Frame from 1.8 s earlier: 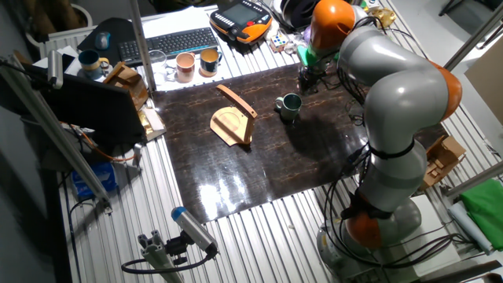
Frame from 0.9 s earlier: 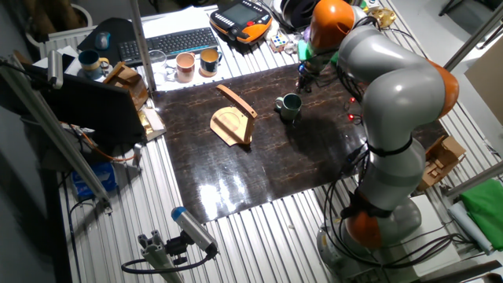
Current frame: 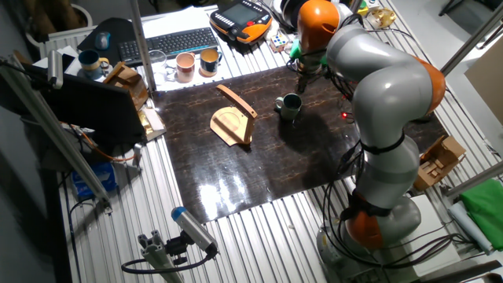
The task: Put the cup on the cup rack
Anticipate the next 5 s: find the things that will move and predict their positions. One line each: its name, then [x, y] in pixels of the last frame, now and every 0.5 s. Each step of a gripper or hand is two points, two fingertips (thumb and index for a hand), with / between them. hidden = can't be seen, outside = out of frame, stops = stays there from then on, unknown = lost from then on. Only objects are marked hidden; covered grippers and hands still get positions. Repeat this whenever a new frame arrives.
gripper: [298, 91]/[298, 91] [297, 94]/[297, 94] [296, 94]/[296, 94] [297, 93]/[295, 98] stops

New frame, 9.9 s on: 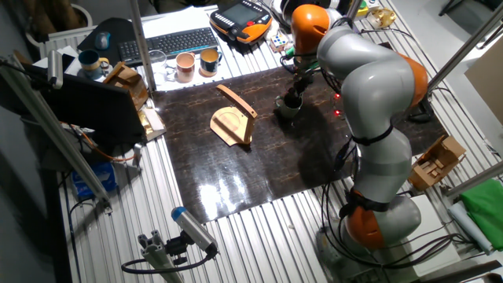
pale green mug: [289, 105] [286, 99] [277, 96] [267, 96] [264, 97] [265, 97] [266, 97] [266, 99] [265, 101] stops
gripper: [296, 97]/[296, 97] [293, 92]/[293, 92] [284, 87]/[284, 88] [274, 88]/[273, 88] [271, 88]/[271, 89] [272, 89]/[272, 89] [273, 89]/[273, 89] [274, 90]/[274, 90] [273, 92]/[273, 93] [272, 95]/[272, 95] [272, 96]/[272, 97]

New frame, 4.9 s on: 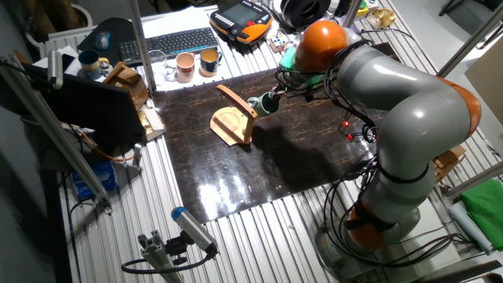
pale green mug: [264, 105] [264, 106] [264, 107] [264, 107] [264, 108] [264, 109] [264, 109] [262, 110] [254, 112] stops

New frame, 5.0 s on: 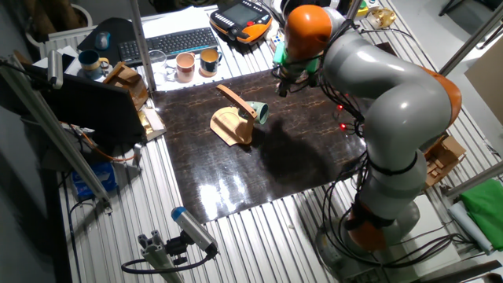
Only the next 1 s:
human hand: outside [193, 2]/[196, 5] [187, 15]/[189, 23]

